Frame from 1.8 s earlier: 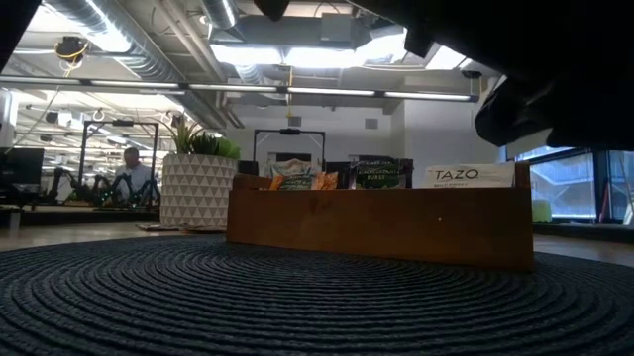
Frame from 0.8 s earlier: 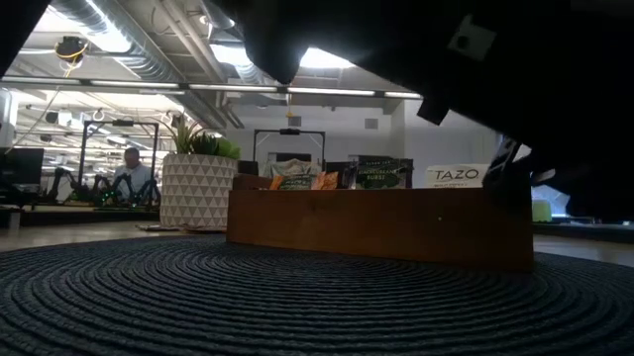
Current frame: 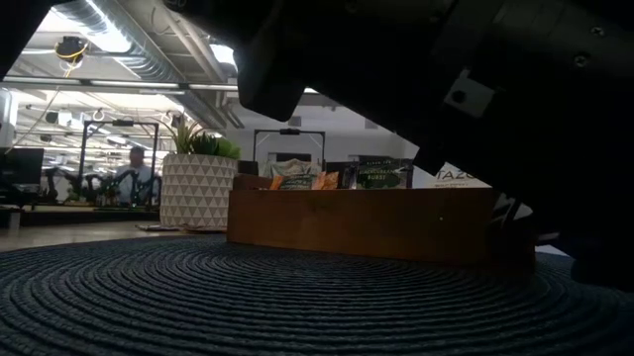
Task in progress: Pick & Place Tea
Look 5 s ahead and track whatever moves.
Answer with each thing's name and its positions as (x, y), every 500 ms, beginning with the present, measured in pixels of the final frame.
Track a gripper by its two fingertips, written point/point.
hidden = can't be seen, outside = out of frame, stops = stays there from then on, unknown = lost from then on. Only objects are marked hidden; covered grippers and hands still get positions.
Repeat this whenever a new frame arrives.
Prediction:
orange tea packet: hidden hidden hidden (372, 35) (320, 71) (308, 112) (295, 152) (291, 173) (288, 185) (290, 194) (292, 194)
robot's right gripper: outside outside outside outside (338, 81)/(338, 81) (318, 149)/(318, 149) (314, 120)/(315, 120) (314, 149)/(314, 149) (306, 148)/(308, 150) (316, 76)/(323, 93) (473, 104)/(470, 126)

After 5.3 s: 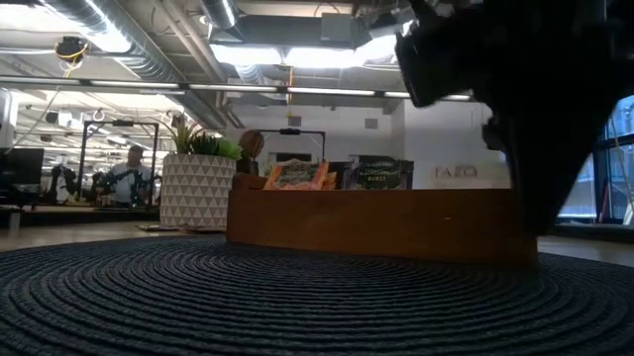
wooden tea box: (382, 220) (376, 218) (373, 217) (372, 217) (352, 216) (317, 215) (303, 215) stops
orange tea packet: (294, 195) (291, 197) (290, 197) (289, 197) (273, 197) (246, 197) (235, 197) stops
robot's left gripper: outside outside outside outside outside outside outside (409, 78)/(416, 66) (431, 163)/(440, 155) (440, 209)/(450, 203) (445, 236)/(455, 233)
robot's right gripper: (543, 213)/(538, 223) (482, 230)/(485, 229) (448, 150)/(454, 158) (545, 182)/(547, 177) (440, 187)/(449, 189) (451, 119)/(461, 124) (452, 83)/(463, 91) (474, 121)/(486, 125) (468, 189)/(481, 195) (462, 206)/(476, 215) (477, 220)/(492, 226)

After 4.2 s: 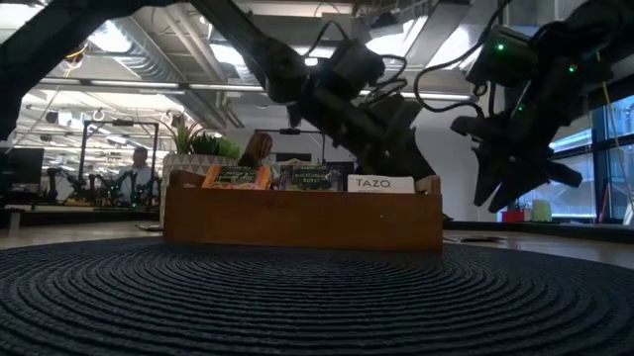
dark purple tea packet: (477, 239) (477, 239) (477, 239) (477, 239) (475, 224) (473, 210) hidden hidden hidden hidden hidden
robot's left gripper: (428, 185)/(437, 178) (446, 220)/(457, 216) (442, 240)/(452, 237) (441, 242)/(451, 239) (441, 243)/(451, 240) (433, 163)/(438, 159) (420, 0)/outside outside outside outside outside
robot's right gripper: (474, 204)/(488, 210) (468, 212)/(482, 220) (483, 231)/(497, 237) (482, 240)/(497, 246) (492, 245)/(494, 245) (487, 216)/(487, 216) (463, 77)/(463, 78) outside outside outside outside

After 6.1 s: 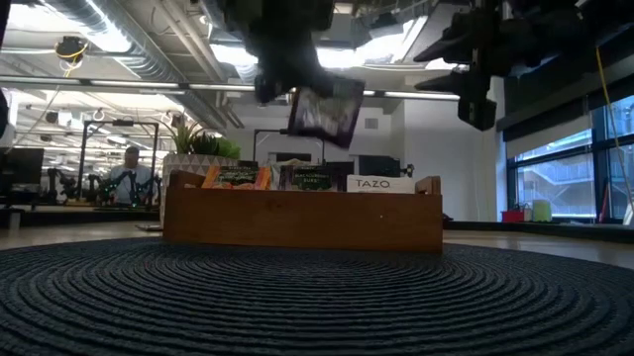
dark purple tea packet: (326, 111) (320, 134) (314, 157) (309, 177) (308, 185) (307, 193) stops
robot's left gripper: (330, 90)/(330, 89) (319, 153)/(320, 153) (314, 159)/(314, 158) (312, 160)/(314, 158) (318, 107)/(320, 103) (325, 94)/(327, 90) stops
robot's right gripper: (414, 55)/(415, 81) (420, 69)/(421, 94) (419, 69)/(421, 94) (419, 69)/(421, 94) (409, 84)/(413, 104) (403, 162)/(411, 175) (378, 207)/(386, 213) (380, 240)/(388, 242) (390, 243)/(390, 243) stops

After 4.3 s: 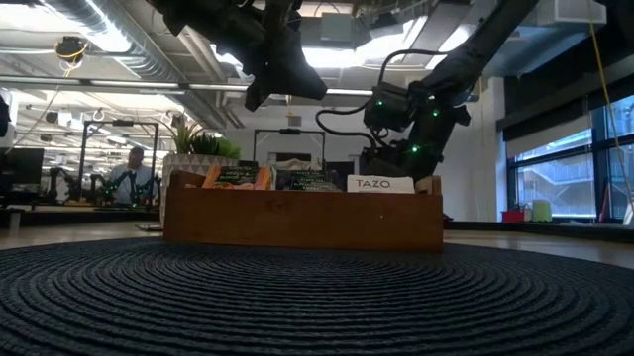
dark purple tea packet: hidden hidden hidden hidden (373, 171) (358, 168) (332, 162) (309, 157) (302, 156) (308, 162) (305, 170)
robot's left gripper: (324, 95)/(326, 92) (324, 96)/(326, 92) (325, 93)/(327, 89) (325, 91)/(327, 87) (309, 112)/(311, 108) (282, 89)/(285, 82) (241, 67)/(244, 58) (226, 23)/(228, 12) stops
robot's right gripper: (387, 243)/(390, 243) (383, 243)/(390, 244) (391, 247)/(395, 247) (387, 242)/(388, 242) (380, 206)/(380, 206) (374, 104)/(374, 104) (332, 97)/(333, 97) (326, 141)/(327, 141) (315, 142)/(317, 142) (324, 149)/(326, 148) (318, 149)/(321, 149)

